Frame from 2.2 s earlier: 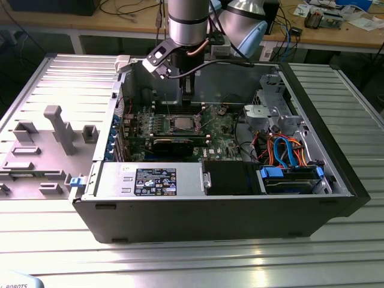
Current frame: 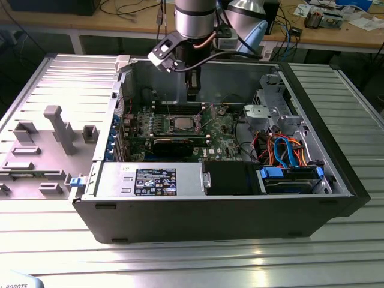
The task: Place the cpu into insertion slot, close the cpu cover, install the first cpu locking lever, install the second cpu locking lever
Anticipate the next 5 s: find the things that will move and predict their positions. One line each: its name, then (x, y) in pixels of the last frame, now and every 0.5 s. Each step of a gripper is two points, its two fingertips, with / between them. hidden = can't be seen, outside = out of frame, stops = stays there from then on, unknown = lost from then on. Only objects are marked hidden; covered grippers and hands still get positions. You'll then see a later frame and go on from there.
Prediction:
gripper: (190, 106)/(190, 106) (191, 106)/(191, 106) (192, 106)/(192, 106) (193, 106)/(193, 106) (194, 106)/(194, 106) (195, 106)/(195, 106) (196, 106)/(196, 106) (199, 106)/(199, 106) (202, 106)/(202, 106) (205, 106)/(205, 106) (207, 106)/(207, 106)

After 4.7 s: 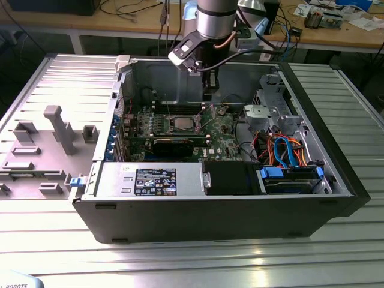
gripper: (206, 106)/(206, 106) (208, 106)/(208, 106) (210, 106)/(210, 106) (214, 106)/(214, 106) (216, 106)/(216, 106) (219, 106)/(219, 106) (219, 106)/(219, 106) (219, 106)/(219, 106) (220, 106)/(220, 106) (221, 107)/(221, 107) (221, 111)/(221, 111)

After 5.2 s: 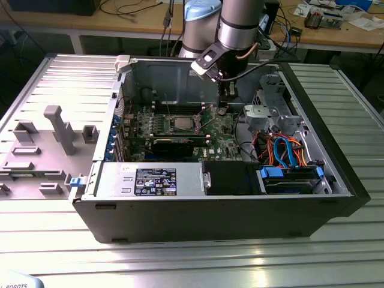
gripper: (221, 112)/(221, 112) (222, 116)/(222, 115) (221, 119)/(221, 119) (219, 119)/(219, 119) (219, 119)/(219, 119) (218, 119)/(218, 119) (218, 119)/(218, 119) (218, 119)/(218, 119) (215, 119)/(215, 119) stops

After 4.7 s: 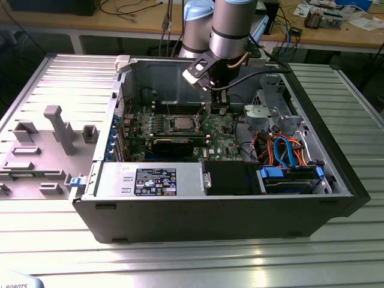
metal CPU socket cover: (198, 117) (198, 117) (198, 117) (198, 117) (197, 116) (197, 116) (196, 116) (194, 117) (190, 117) (188, 119) (187, 120)
gripper: (214, 119)/(214, 119) (214, 119)/(214, 119) (213, 119)/(213, 119) (211, 119)/(211, 119) (208, 119)/(207, 119) (207, 119)/(207, 119) (207, 119)/(207, 119) (205, 119)/(205, 119) (203, 119)/(203, 119) (203, 119)/(203, 119) (200, 119)/(200, 119)

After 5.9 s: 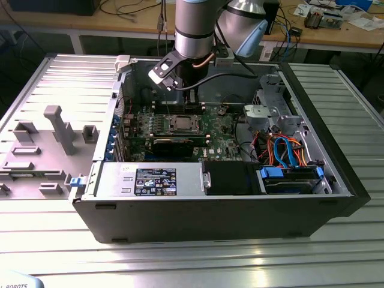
gripper: (187, 119)/(187, 119) (187, 119)/(187, 119) (187, 119)/(187, 119) (187, 119)/(187, 119) (187, 119)/(187, 119) (185, 119)/(185, 119) (181, 119)/(181, 119) (176, 120)/(176, 120) (175, 123)/(175, 123) (174, 126)/(174, 125) (173, 128)/(173, 127)

